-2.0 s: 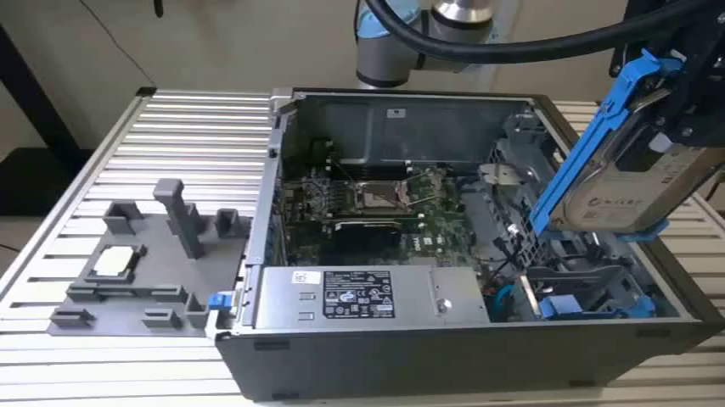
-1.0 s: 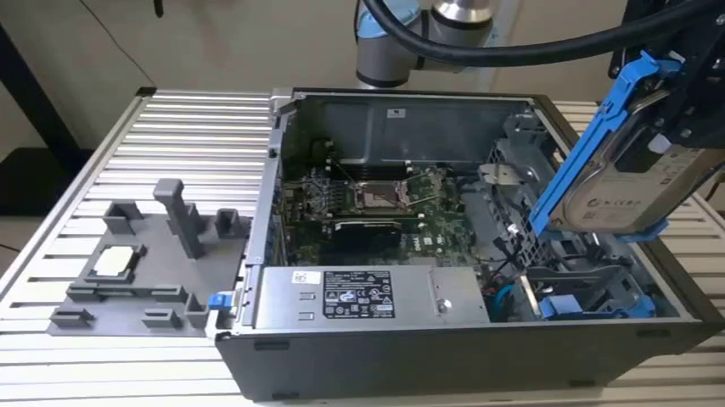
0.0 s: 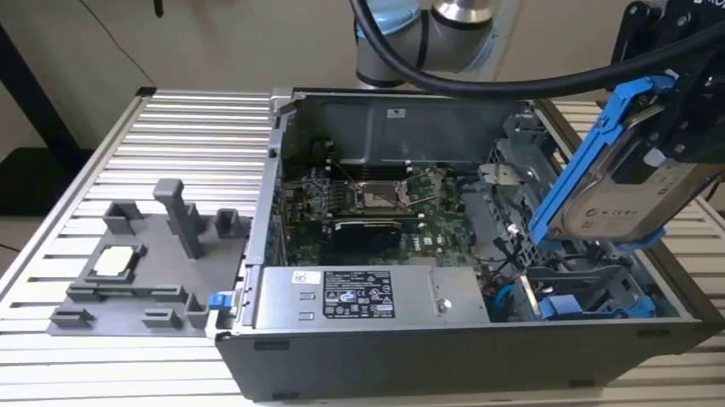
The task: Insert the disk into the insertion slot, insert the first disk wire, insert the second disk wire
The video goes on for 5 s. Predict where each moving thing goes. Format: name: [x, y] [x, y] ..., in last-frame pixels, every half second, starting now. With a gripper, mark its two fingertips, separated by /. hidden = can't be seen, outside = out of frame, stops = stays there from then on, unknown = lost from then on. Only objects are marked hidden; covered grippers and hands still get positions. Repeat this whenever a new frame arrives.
hard disk in blue caddy: [631, 175] [630, 182] [630, 190] [630, 199] [630, 208] [629, 216] [627, 223] [624, 229] [619, 234] [614, 239] [610, 244]
gripper: [609, 159]/[626, 178] [611, 166]/[628, 186] [612, 173]/[629, 193] [614, 181]/[630, 202] [616, 190]/[633, 211] [618, 199]/[636, 220] [617, 206]/[634, 227] [612, 211]/[628, 232] [606, 212]/[621, 233] [603, 215]/[617, 236] [599, 221]/[613, 241]

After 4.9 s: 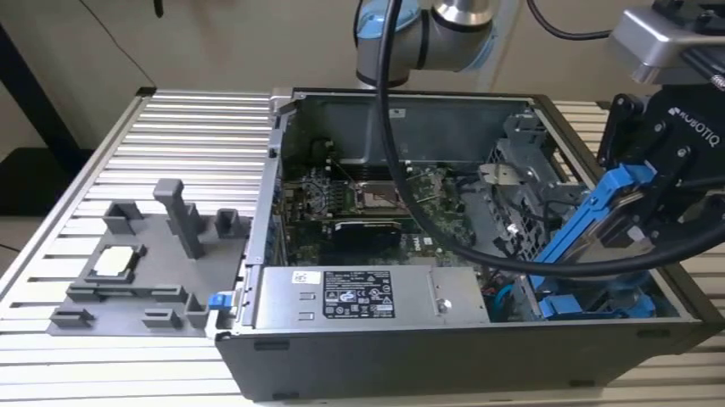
hard disk in blue caddy: [611, 243] [608, 248] [605, 252] [602, 257] [599, 262] [597, 266] [594, 270] [590, 275] [575, 291] [569, 298] [569, 299]
gripper: [600, 220]/[613, 241] [598, 223]/[610, 244] [595, 228]/[607, 248] [591, 234]/[603, 254] [586, 240]/[598, 260] [581, 245]/[593, 266] [578, 249]/[589, 269] [578, 250]/[589, 270] [577, 248]/[590, 272] [578, 243]/[593, 271] [589, 230]/[605, 257]

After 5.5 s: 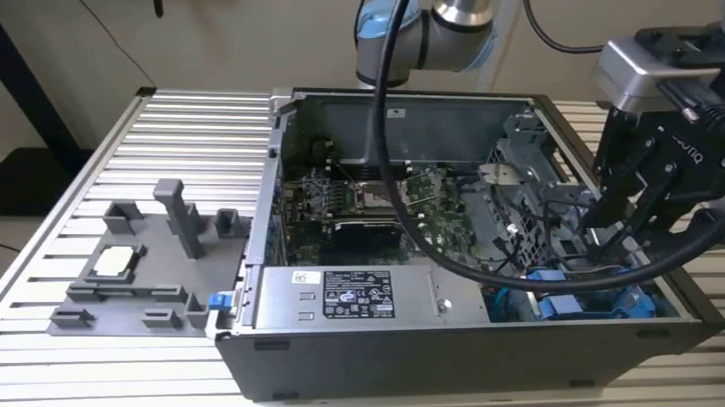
gripper: [595, 223]/[612, 251] [610, 220]/[627, 248] [624, 216]/[642, 243] [621, 211]/[640, 238] [613, 201]/[630, 227] [610, 197]/[627, 221] [608, 198]/[626, 222] [609, 204]/[628, 227] stops

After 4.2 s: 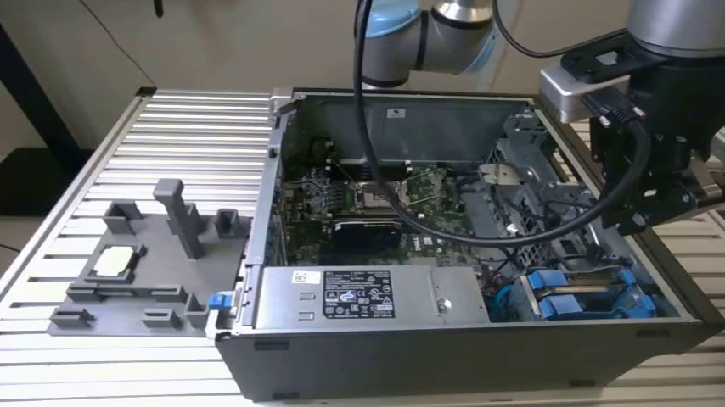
gripper: [610, 205]/[629, 228] [608, 206]/[627, 229] [608, 206]/[627, 229] [611, 209]/[625, 226] [615, 214]/[620, 221] [615, 216]/[621, 223] [616, 219]/[622, 226] [616, 222]/[621, 228] [615, 225]/[620, 232] stops

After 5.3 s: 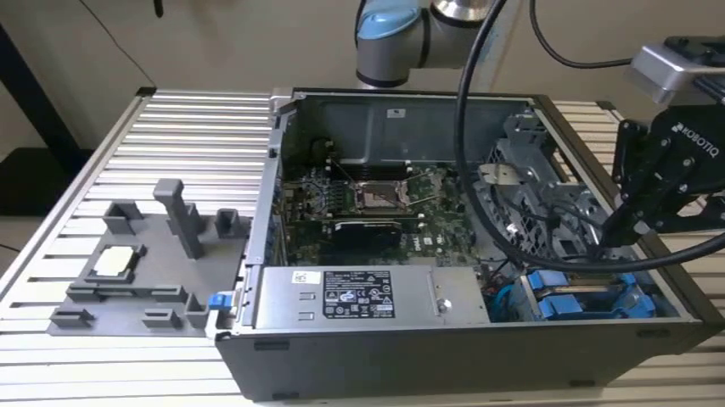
gripper: [614, 231]/[620, 238] [614, 232]/[620, 239] [619, 241]/[624, 248] [624, 251]/[630, 258] [620, 246]/[626, 254] [620, 248]/[626, 256] [619, 253]/[624, 261] [618, 256]/[623, 264] [613, 256]/[617, 264] stops

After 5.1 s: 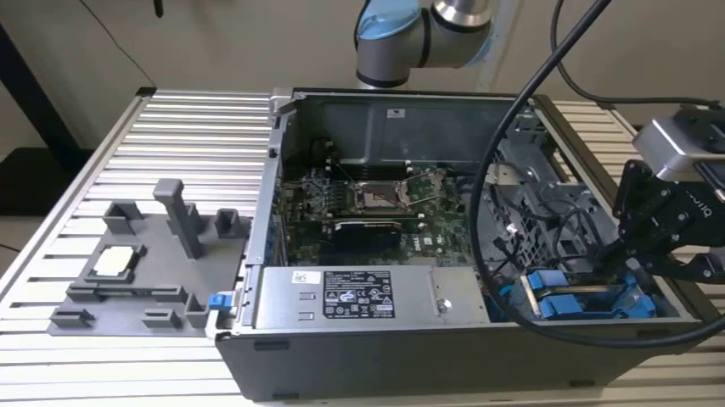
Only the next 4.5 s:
gripper: [609, 258]/[613, 266] [609, 259]/[613, 267] [608, 260]/[613, 268] [606, 262]/[610, 269] [603, 265]/[607, 273] [602, 265]/[606, 273] [605, 257]/[614, 271] [617, 244]/[626, 258] [628, 231]/[638, 246] [630, 229]/[639, 244]

